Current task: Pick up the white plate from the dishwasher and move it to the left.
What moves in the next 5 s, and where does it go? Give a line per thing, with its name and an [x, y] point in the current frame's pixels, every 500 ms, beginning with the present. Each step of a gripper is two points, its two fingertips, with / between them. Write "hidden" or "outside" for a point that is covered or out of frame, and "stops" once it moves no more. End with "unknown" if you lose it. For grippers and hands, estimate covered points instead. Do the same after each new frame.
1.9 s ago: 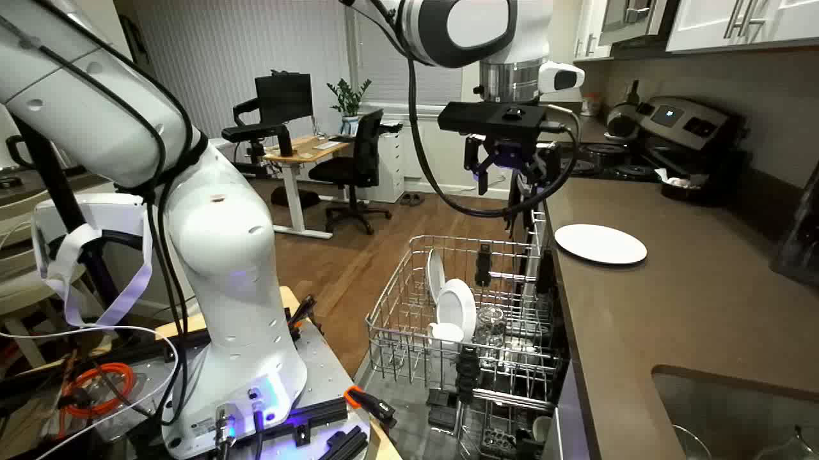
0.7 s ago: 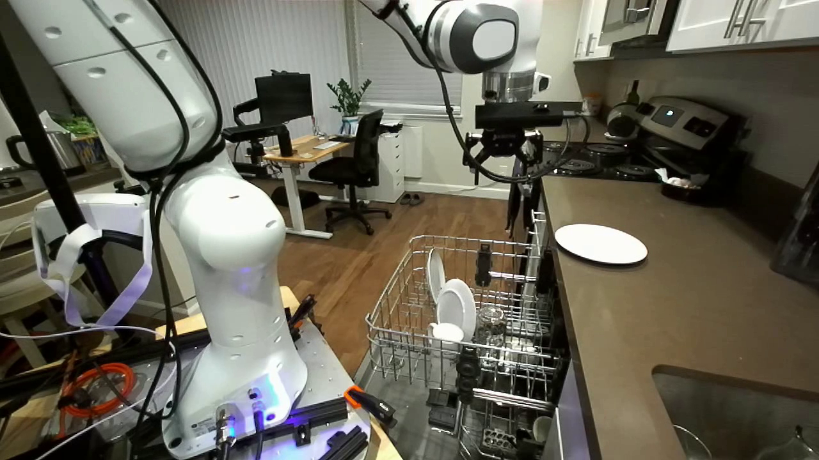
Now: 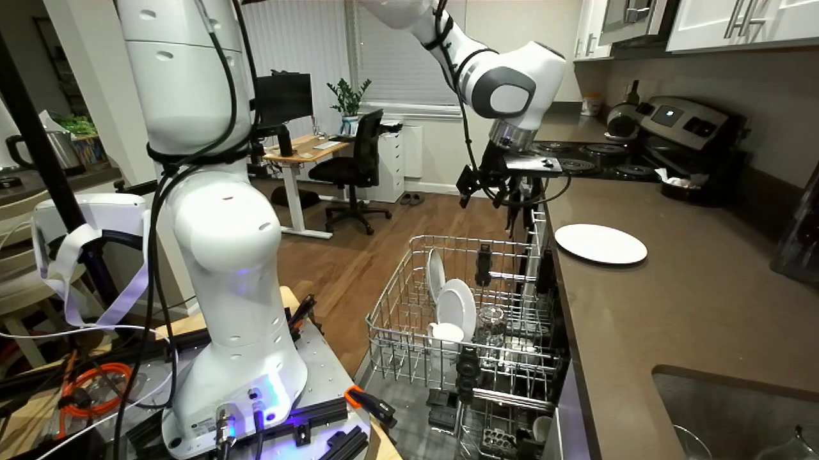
gripper: [494, 207]/[463, 207] [482, 235]/[455, 229] [488, 250]/[459, 243] [489, 248]/[461, 242] [476, 265]/[450, 259] [468, 280]/[444, 273] [459, 289]/[440, 283] [454, 293]/[445, 290] [456, 292]/[454, 292] [458, 290]/[456, 289] [460, 284]/[458, 283]

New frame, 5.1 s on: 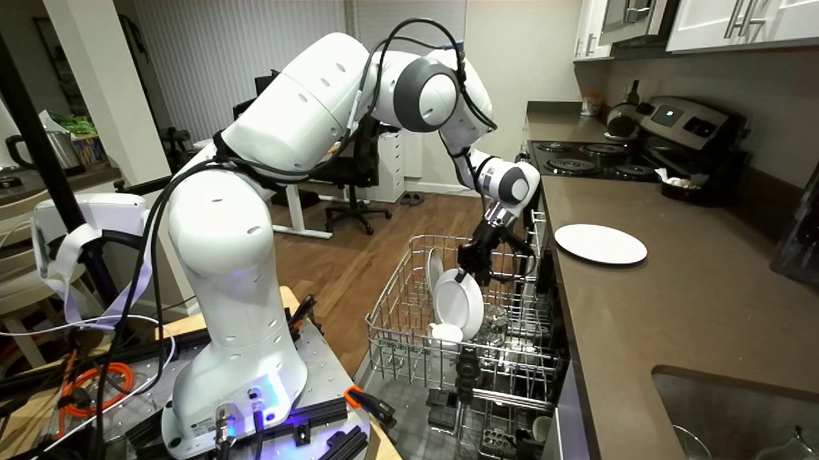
small white plate: [458, 304] [458, 301] [456, 295] [453, 292] [455, 288] [458, 285] [459, 283] [460, 283] [465, 278] [466, 271] [468, 268]
gripper: [460, 283]/[458, 282] [460, 279]/[458, 279] [458, 274]/[456, 273] [455, 270]/[454, 269] [457, 265]/[456, 264] [460, 261]/[459, 260] [461, 260]/[459, 259] [462, 261]/[460, 260] [464, 256]/[462, 256] [466, 249]/[464, 248] [468, 247]/[466, 247]

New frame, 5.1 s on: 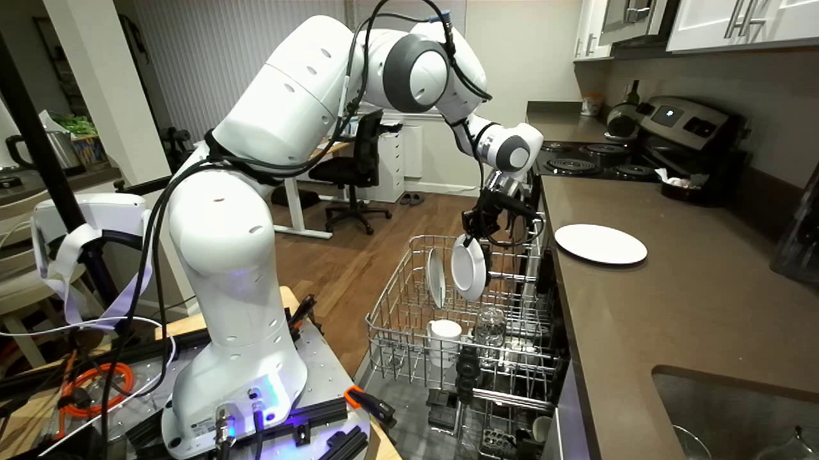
small white plate: [468, 267] [467, 268] [465, 268] [465, 263] [466, 254] [467, 251] [464, 254] [463, 253] [461, 255] stops
gripper: [468, 248]/[466, 247] [466, 251]/[464, 250] [465, 249]/[463, 248] [465, 244]/[463, 243] [468, 231]/[465, 231] [468, 230]/[465, 229] [465, 235]/[463, 234] [464, 230]/[461, 229] [463, 230]/[461, 229] [459, 236]/[457, 235] [458, 238]/[456, 238]

